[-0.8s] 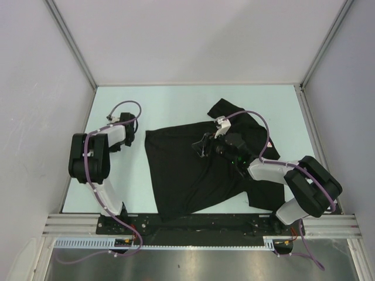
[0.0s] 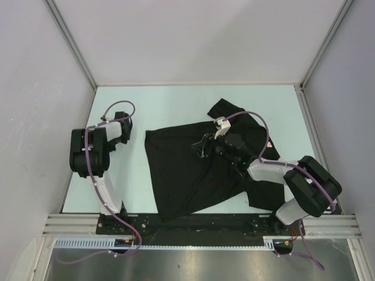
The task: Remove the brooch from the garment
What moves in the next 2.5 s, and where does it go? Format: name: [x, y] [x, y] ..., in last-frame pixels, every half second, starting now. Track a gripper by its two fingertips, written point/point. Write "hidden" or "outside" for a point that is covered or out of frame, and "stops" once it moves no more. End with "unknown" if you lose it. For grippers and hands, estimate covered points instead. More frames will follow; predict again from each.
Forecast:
robot's left gripper: [94, 154]/[94, 154] [94, 155]/[94, 155] [94, 155]/[95, 155] [92, 154]/[98, 155] [90, 149]/[101, 150] [115, 133]/[129, 132]
robot's right gripper: [192, 146]/[201, 142] [192, 146]/[201, 143] [193, 147]/[201, 143] [192, 146]/[201, 143] [192, 146]/[200, 143] [199, 145]/[209, 143]

